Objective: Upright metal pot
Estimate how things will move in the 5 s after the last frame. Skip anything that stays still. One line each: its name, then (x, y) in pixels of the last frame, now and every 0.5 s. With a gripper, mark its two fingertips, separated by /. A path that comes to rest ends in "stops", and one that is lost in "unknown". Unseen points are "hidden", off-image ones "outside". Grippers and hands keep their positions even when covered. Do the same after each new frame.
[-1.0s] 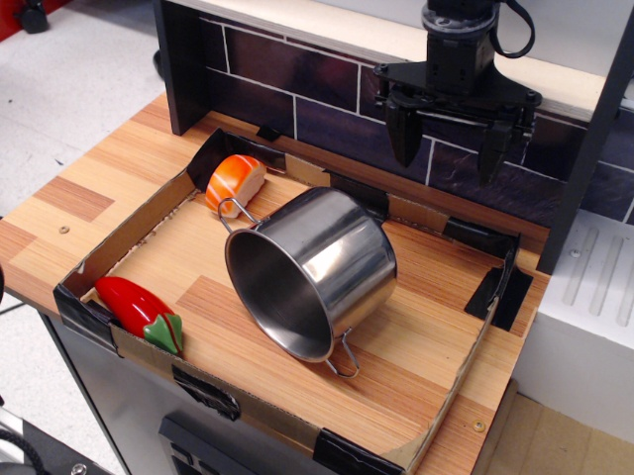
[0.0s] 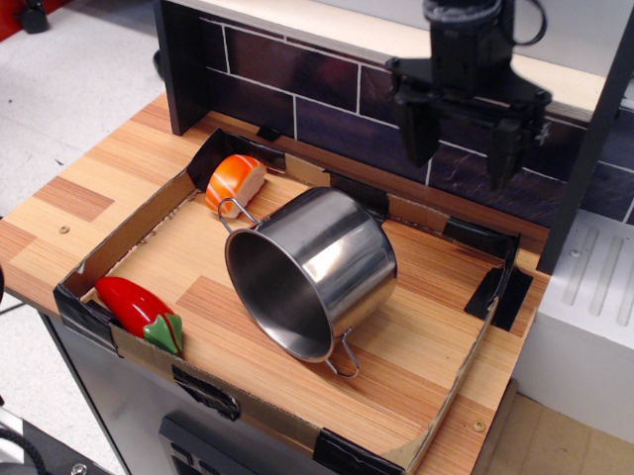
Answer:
metal pot: (310, 274) (310, 274) (310, 274) (310, 274) (310, 274) (310, 274) (346, 298) (348, 299) (352, 303) (317, 269) (302, 268)
black robot gripper: (419, 166)/(498, 189) (404, 123)/(460, 160) (319, 111)/(330, 171) (296, 132)/(266, 198) (271, 148)/(229, 211) (270, 191)/(222, 256) (295, 234)/(254, 308) (296, 234)/(276, 297) (293, 249)/(287, 287) (252, 213)/(255, 243) (238, 213)/(250, 235)

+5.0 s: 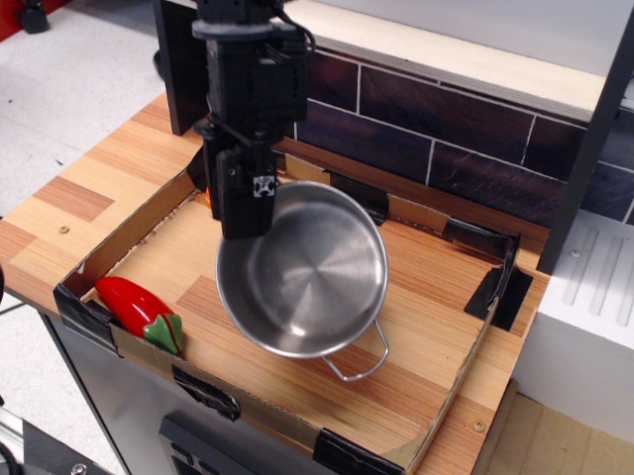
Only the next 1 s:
metal pot: (302, 268) (308, 265) (312, 258)
black robot gripper: (238, 213)/(250, 235) (242, 219)/(256, 239) (248, 225)/(263, 244)

